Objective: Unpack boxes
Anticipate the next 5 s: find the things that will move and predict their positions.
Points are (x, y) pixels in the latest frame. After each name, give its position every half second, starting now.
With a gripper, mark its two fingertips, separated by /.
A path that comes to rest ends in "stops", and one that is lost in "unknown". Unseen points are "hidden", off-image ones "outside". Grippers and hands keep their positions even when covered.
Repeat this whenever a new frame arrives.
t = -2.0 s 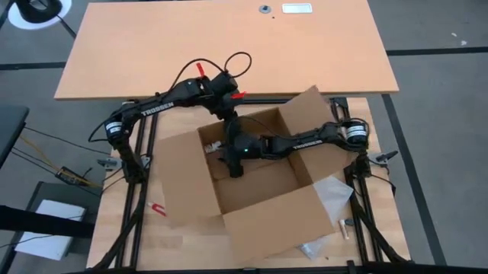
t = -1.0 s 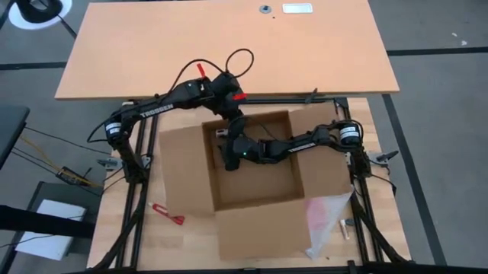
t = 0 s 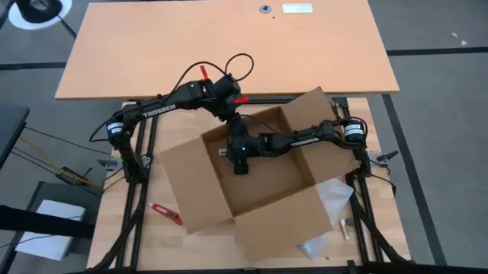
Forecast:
open cardboard box: (258, 163) (258, 162) (239, 149) (229, 125) (221, 110) (220, 109) (220, 109) (222, 106) (226, 101) stops
small white bottle: (226, 151) (230, 157) (250, 135) (279, 156) (293, 178) (281, 188) (276, 189) (276, 190) (276, 190) hidden (283, 186)
robot's left gripper: (243, 126)/(244, 127) (239, 122)/(240, 124) (223, 110)/(224, 112) (199, 94)/(201, 96) (200, 56)/(208, 61) (233, 102)/(236, 110) (248, 180)/(249, 189) (247, 165)/(249, 173) (264, 174)/(267, 181) (273, 188)/(275, 194) (273, 178)/(276, 185)
robot's right gripper: (229, 156)/(229, 147) (232, 161)/(232, 155) (250, 140)/(251, 132) (288, 162)/(290, 155) (298, 185)/(298, 177) (285, 193)/(283, 185) (279, 193)/(277, 186) (279, 192)/(277, 186) (279, 195)/(276, 184) (286, 193)/(284, 183) (296, 195)/(296, 185)

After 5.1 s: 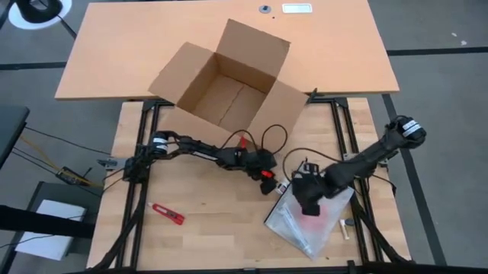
small white bottle: (283, 186) (285, 189) hidden hidden hidden (226, 202) stops
robot's left gripper: (275, 177)/(278, 183) (279, 182)/(280, 189) (281, 182)/(282, 190) (272, 182)/(273, 189) (263, 183)/(264, 190) (259, 182)/(260, 190) (263, 181)/(263, 189) (266, 184)/(267, 192) (272, 201)/(272, 209) (281, 208)/(279, 217) (298, 210)/(296, 219)
robot's right gripper: (301, 196)/(301, 187) (304, 204)/(305, 196) (297, 204)/(298, 196) (283, 196)/(286, 184) (282, 203)/(279, 191) (289, 211)/(284, 201) (290, 206)/(289, 205) (288, 196)/(288, 196) (310, 218)/(310, 213) (313, 226)/(314, 217) (302, 218)/(302, 209)

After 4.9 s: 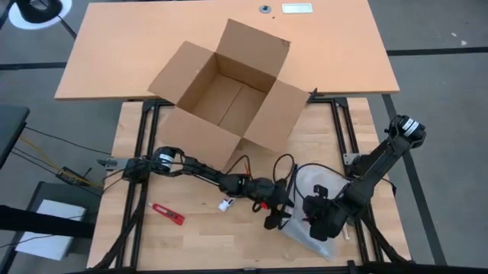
small white bottle: (226, 203) (226, 203) (226, 203) (226, 203) (226, 203) (224, 204) (257, 195) hidden hidden (266, 196) (270, 199)
translucent zipper pouch: (312, 213) (313, 213) (313, 212) (313, 211) (313, 211) (313, 211) (310, 211) (296, 208) (291, 206) stops
robot's left gripper: (297, 210)/(295, 219) (301, 204)/(300, 212) (299, 206)/(298, 214) (261, 192)/(263, 201) (227, 194)/(232, 204) (227, 200)/(233, 209) (257, 198)/(259, 205) (283, 195)/(285, 201) (282, 194)/(284, 205) (269, 187)/(271, 200) (263, 183)/(262, 197)
robot's right gripper: (304, 220)/(304, 211) (298, 220)/(299, 205) (295, 215)/(297, 208) (301, 212)/(301, 212) (301, 212)/(301, 212) (301, 212)/(301, 212) (299, 214)/(299, 214) (286, 210)/(286, 210) (281, 206)/(281, 206) stops

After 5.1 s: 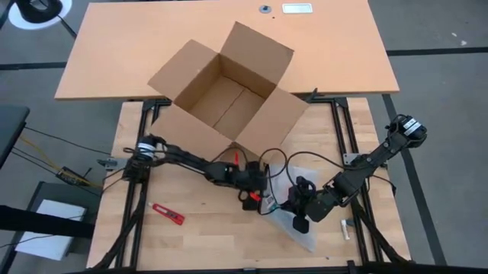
small white bottle: (271, 199) (276, 198) (276, 198) (276, 198) (276, 198) (276, 198) (276, 198) hidden (293, 203) (302, 207) (302, 207)
translucent zipper pouch: (291, 206) (291, 206) (290, 206) (290, 206) (290, 206) (290, 206) (289, 206) (291, 207) (302, 213) (311, 218) (311, 218)
small white tube: (345, 229) (345, 229) (345, 229) (344, 230) (343, 231) (343, 231) hidden (266, 189) hidden (284, 198) (284, 196)
robot's left gripper: (265, 183)/(264, 197) (270, 187)/(269, 200) (271, 186)/(270, 199) (271, 184)/(270, 197) (271, 183)/(270, 196) (270, 182)/(270, 195) (253, 176)/(253, 189) (233, 172)/(233, 185) (233, 173)/(232, 187) (242, 175)/(241, 189) (261, 184)/(263, 196)
robot's right gripper: (282, 208)/(282, 206) (291, 212)/(291, 203) (329, 226)/(335, 217) (343, 234)/(349, 228) (339, 227)/(346, 223) (338, 228)/(340, 226) (304, 223)/(305, 221) (252, 189)/(253, 186) (266, 194)/(266, 192) (289, 203)/(291, 194) (303, 172)/(305, 161)

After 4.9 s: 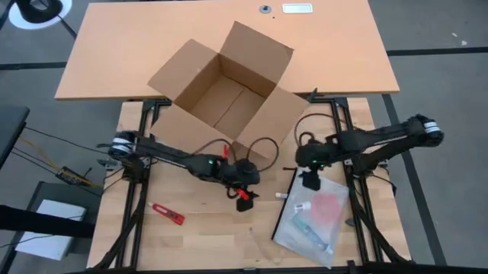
small white tube: (284, 196) (284, 196) (287, 196) (296, 194) (296, 194) (296, 194) (296, 194) (296, 194) hidden hidden hidden
robot's left gripper: (257, 184)/(259, 197) (273, 184)/(273, 194) (288, 187)/(288, 197) (288, 165)/(290, 176) (291, 165)/(291, 175) (287, 169)/(287, 169) (290, 161)/(290, 162) (291, 164)/(291, 169) (298, 165)/(298, 174) (298, 166)/(298, 167) (302, 168)/(302, 169)
robot's right gripper: (299, 176)/(301, 164) (309, 173)/(312, 165) (304, 175)/(307, 169) (301, 176)/(305, 169) (300, 175)/(304, 169) (300, 176)/(304, 171) (300, 175)/(303, 170) (299, 173)/(303, 167) (298, 174)/(303, 167) (298, 172)/(302, 166) (307, 162)/(310, 156)

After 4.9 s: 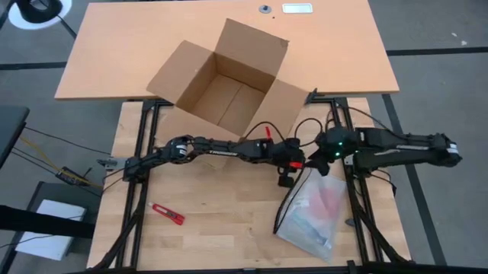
small white bottle: (302, 205) (300, 207) (298, 210) (296, 210) (293, 209) stops
translucent zipper pouch: (311, 212) (309, 213) (308, 214) (305, 212) (304, 210) (303, 210) stops
robot's left gripper: (303, 167)/(303, 168) (297, 169)/(297, 169) (298, 168)/(298, 169) (298, 166)/(298, 167) (294, 170)/(293, 171) (290, 170)/(290, 170) (290, 176)/(290, 177) (290, 168)/(290, 168) (291, 170)/(291, 170) stops
robot's right gripper: (305, 165)/(308, 158) (302, 169)/(304, 163) (297, 175)/(296, 168) (297, 173)/(297, 172) (296, 167)/(296, 167) (296, 164)/(296, 164) (296, 167)/(296, 166) (297, 168)/(295, 164) (297, 167)/(295, 160) (296, 169)/(293, 165) (296, 172)/(294, 169)

